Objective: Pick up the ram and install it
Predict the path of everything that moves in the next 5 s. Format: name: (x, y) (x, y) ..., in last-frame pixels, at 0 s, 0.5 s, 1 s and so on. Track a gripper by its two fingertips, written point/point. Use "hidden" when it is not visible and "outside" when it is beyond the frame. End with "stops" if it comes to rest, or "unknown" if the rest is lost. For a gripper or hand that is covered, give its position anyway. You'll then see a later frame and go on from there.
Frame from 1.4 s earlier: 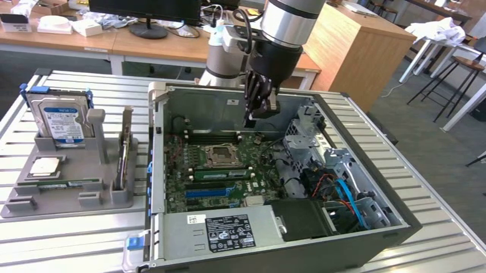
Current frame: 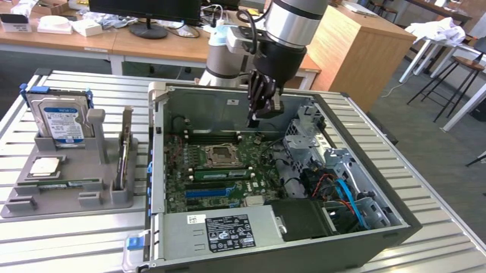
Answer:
gripper: (250, 126)/(250, 126) (256, 126)/(256, 126) (262, 126)/(262, 126) (264, 126)/(264, 126) (264, 126)/(264, 126) (263, 127)/(264, 127) (263, 129)/(263, 129) (262, 131)/(262, 131) (262, 132)/(262, 132) stops

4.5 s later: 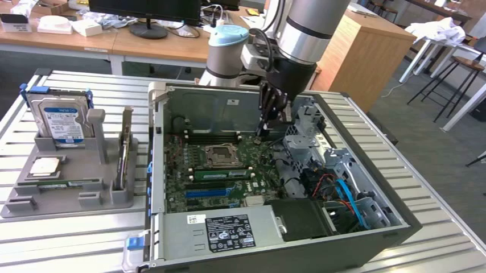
gripper: (261, 134)/(261, 134) (261, 135)/(261, 135) (260, 137)/(260, 137) (259, 138)/(260, 138) (259, 140)/(259, 140) (259, 141)/(259, 141) (258, 142)/(258, 142) (258, 143)/(258, 143) (257, 145)/(257, 145) stops

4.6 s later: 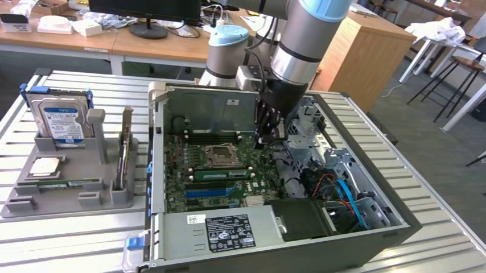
gripper: (256, 147)/(257, 147) (256, 148)/(256, 148) (255, 150)/(255, 150) (255, 151)/(255, 151) (254, 153)/(254, 153) (254, 154)/(254, 154) (254, 155)/(254, 155) (253, 156)/(253, 156) (253, 157)/(253, 157) stops

